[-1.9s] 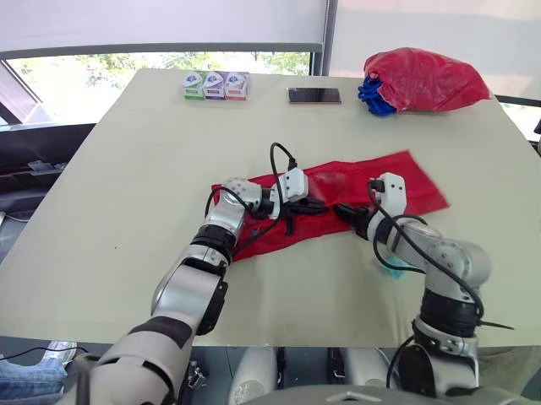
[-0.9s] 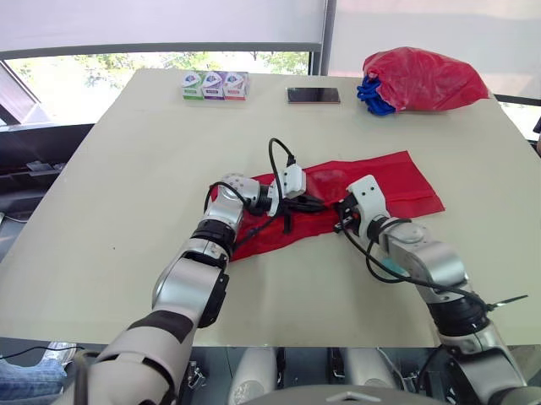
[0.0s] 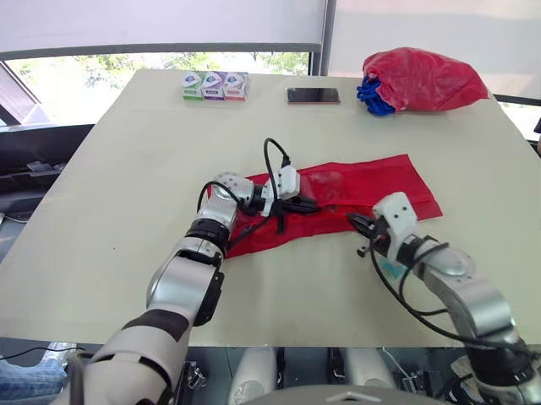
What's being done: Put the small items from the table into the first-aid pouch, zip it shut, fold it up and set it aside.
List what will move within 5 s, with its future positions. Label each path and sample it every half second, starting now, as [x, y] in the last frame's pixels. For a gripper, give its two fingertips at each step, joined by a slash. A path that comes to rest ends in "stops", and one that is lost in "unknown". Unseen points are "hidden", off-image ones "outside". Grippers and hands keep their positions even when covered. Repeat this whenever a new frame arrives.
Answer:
red first-aid pouch: [321, 202] [298, 202] [300, 202] [300, 202] [302, 201] [301, 201] [302, 200] [303, 200] [305, 201] [312, 206] [318, 210]
teal packet: [402, 255] [405, 256] [411, 256] [411, 256] [411, 256] [411, 256] [411, 256] [410, 255] [404, 247] [396, 232] [394, 218]
left gripper: [320, 209]/[318, 204] [287, 209]/[285, 204] [292, 216]/[298, 180] [367, 219]/[367, 181] [370, 220]/[369, 197] [372, 207]/[371, 203] [374, 203]/[372, 199] [376, 199]/[374, 196] [379, 202]/[376, 199] [383, 213]/[381, 209] [391, 220]/[388, 216]
right gripper: [347, 217]/[350, 213] [426, 238]/[429, 235] [440, 267]/[472, 234] [429, 253]/[462, 221] [433, 258]/[470, 230] [434, 257]/[473, 230] [413, 263]/[451, 246] [395, 263]/[426, 258] [406, 266]/[412, 263] [401, 250]/[406, 246] [396, 233]/[400, 229]

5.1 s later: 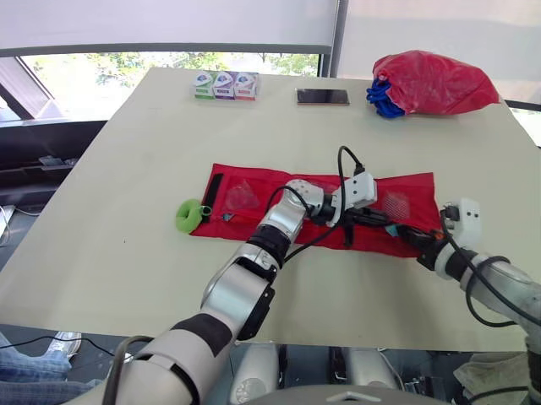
red first-aid pouch: [319, 211] [319, 212] [321, 213] [327, 214] [374, 223] [411, 230] stops
green ring zipper pull: [188, 216] [192, 219] [194, 219] hidden hidden [281, 235] [281, 235] [281, 235] [283, 234] stops
left gripper: [393, 222]/[390, 217] [398, 222]/[395, 217] [387, 226]/[385, 211] [320, 234]/[324, 192] [296, 234]/[295, 195] [277, 228]/[270, 193] [284, 210]/[273, 194] [299, 212]/[292, 211] [306, 208]/[302, 211] stops
right gripper: [395, 230]/[399, 225] [391, 233]/[417, 229] [412, 249]/[444, 240] [421, 248]/[443, 245] [464, 259]/[478, 257] [490, 265]/[504, 257] [447, 252]/[479, 221] [416, 245]/[442, 207] [397, 243]/[423, 204] [377, 242]/[404, 202] [300, 246]/[318, 209]

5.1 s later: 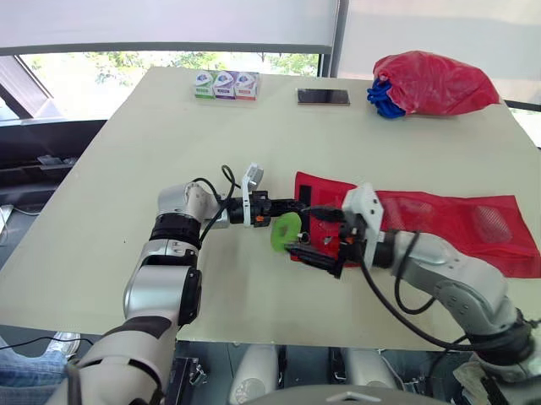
red first-aid pouch: [414, 229] [414, 229] [423, 230] [435, 232] [441, 234] [439, 233] [427, 233] [411, 231] [395, 229] [365, 226] [330, 220]
green ring zipper pull: [286, 232] [284, 233] [295, 234] [306, 236] [314, 241] [332, 237] [360, 234] [384, 234] [401, 231] [442, 234] [488, 239]
left gripper: [307, 205]/[304, 208] [306, 205]/[303, 208] [317, 207]/[314, 209] [329, 209]/[327, 212] [335, 211]/[333, 214] [332, 213]/[330, 216] [318, 219]/[315, 222] [300, 222]/[298, 225] [283, 223]/[281, 225] [256, 220]/[254, 222] [227, 209]/[224, 210]
right gripper: [284, 246]/[301, 210] [275, 259]/[292, 225] [284, 266]/[300, 231] [291, 266]/[307, 234] [306, 257]/[314, 242] [326, 245]/[332, 239] [350, 239]/[356, 234] [376, 237]/[382, 234] [396, 234]/[402, 232] [435, 237]/[441, 234] [480, 240]/[486, 238]

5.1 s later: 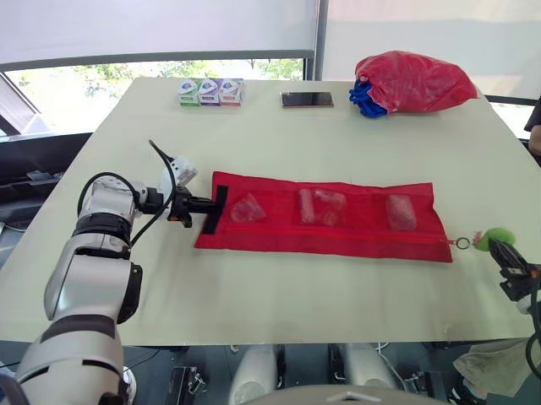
red first-aid pouch: [323, 219] [317, 215] [317, 215] [321, 215] [333, 216] [350, 219] [368, 222] [350, 226] [337, 230] stops
green ring zipper pull: [495, 240] [463, 237] [464, 240] [470, 242] hidden hidden hidden hidden [366, 227] stops
left gripper: [221, 206]/[219, 208] [215, 203]/[212, 202] [205, 212]/[192, 197] [233, 206]/[232, 176] [257, 208]/[260, 169] [278, 213]/[281, 171] [298, 219]/[303, 172] [294, 212]/[295, 168] [288, 208]/[284, 168] [278, 209]/[268, 184] [277, 217]/[270, 203]
right gripper: [488, 240]/[494, 239] [481, 241]/[500, 243] [471, 256]/[503, 252] [433, 255]/[446, 250] [430, 251]/[436, 246] [451, 244]/[457, 240] [473, 238]/[478, 235] [419, 249]/[423, 244] [377, 259]/[381, 246] [382, 262]/[394, 216] [381, 254]/[395, 206]

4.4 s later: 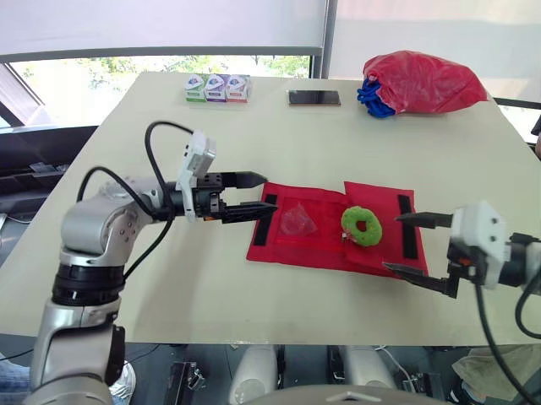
red first-aid pouch: [337, 230] [339, 230] [341, 230] [330, 231] [308, 231] [319, 225] [346, 223] [359, 229] [362, 234] [366, 235] [370, 236]
green ring zipper pull: [362, 226] [363, 226] [364, 227] [354, 228] [331, 232] [332, 233] [338, 229] hidden hidden hidden hidden
left gripper: [278, 208]/[268, 180] [277, 215]/[270, 199] [276, 222]/[271, 219] [262, 229]/[260, 233] [238, 232]/[235, 235] [266, 210]/[263, 213] [323, 202]/[320, 205] [360, 223]/[358, 226] [382, 238]/[378, 236] [398, 241]/[391, 231] [406, 241]/[398, 221]
right gripper: [382, 263]/[394, 219] [381, 255]/[395, 208] [381, 247]/[396, 197] [376, 242]/[392, 193] [361, 237]/[374, 203] [341, 224]/[343, 219] [358, 219]/[360, 216] [427, 242]/[441, 220] [471, 262]/[495, 228] [479, 264]/[506, 228] [476, 260]/[504, 224]

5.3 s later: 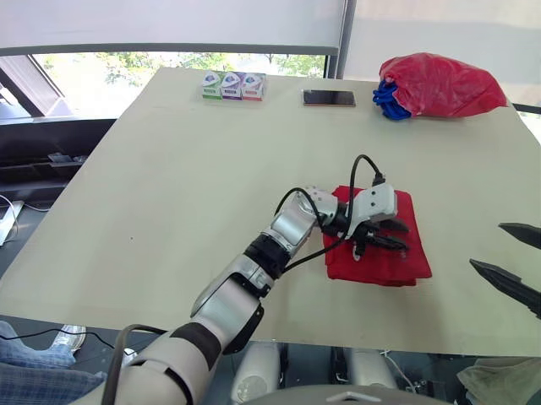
red first-aid pouch: [375, 237] [370, 238] [372, 237] [372, 238] [372, 238] [367, 237] [364, 235] [358, 231] [408, 190] [464, 173] [472, 171]
left gripper: [409, 248]/[409, 230] [404, 245]/[402, 240] [405, 220]/[403, 216] [407, 234]/[405, 229] [409, 257]/[407, 252] [395, 228]/[395, 225] [322, 215]/[325, 199] [278, 226]/[283, 189] [282, 203]/[281, 160] [286, 181]/[279, 143] [274, 189]/[263, 154]
right gripper: [469, 260]/[498, 224] [466, 263]/[495, 230] [466, 262]/[494, 228] [465, 262]/[493, 228] [465, 262]/[493, 229] [446, 259]/[472, 228] [403, 253]/[424, 234] [379, 244]/[390, 238] [421, 201]/[427, 202] [465, 182]/[475, 182] [441, 205]/[466, 213]

